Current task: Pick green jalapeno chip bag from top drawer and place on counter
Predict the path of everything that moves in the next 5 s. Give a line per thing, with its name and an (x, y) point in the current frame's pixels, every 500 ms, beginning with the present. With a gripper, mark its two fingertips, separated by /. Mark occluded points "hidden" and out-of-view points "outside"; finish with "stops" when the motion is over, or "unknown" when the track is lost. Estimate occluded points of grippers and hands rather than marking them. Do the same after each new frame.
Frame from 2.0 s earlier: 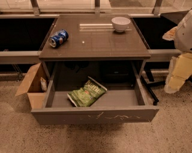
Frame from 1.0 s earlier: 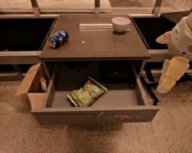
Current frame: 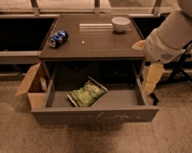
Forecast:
robot gripper: (132, 47)/(145, 94) (113, 52)/(131, 94) (105, 53)/(125, 94) (99, 56)/(121, 94) (87, 63)/(111, 94) (78, 68)/(103, 95) (76, 71)/(101, 96) (73, 75)/(98, 98) (71, 80)/(96, 101) (71, 85)/(92, 102) (74, 90)/(88, 103)

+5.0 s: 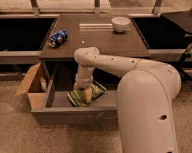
green jalapeno chip bag: (87, 93) (88, 92) (94, 88) (101, 84) (102, 82) (110, 69) (114, 54) (113, 50) (108, 40) (104, 35) (101, 34)
robot gripper: (74, 90)/(88, 103) (79, 89)/(86, 98) (87, 85)/(91, 92) (93, 81)/(97, 88) (94, 78)/(98, 86) (100, 64)/(106, 73) (105, 48)/(111, 57) (104, 44)/(110, 53) (100, 34)/(106, 43) (96, 30)/(101, 38) (93, 28)/(98, 36)

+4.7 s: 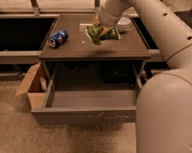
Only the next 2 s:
green jalapeno chip bag: (102, 34) (100, 35) (98, 35) (95, 41) (95, 41)
robot gripper: (95, 28)/(100, 36) (93, 28)/(98, 37) (91, 29)/(95, 37) (86, 24)/(100, 44) (88, 14)/(108, 47)

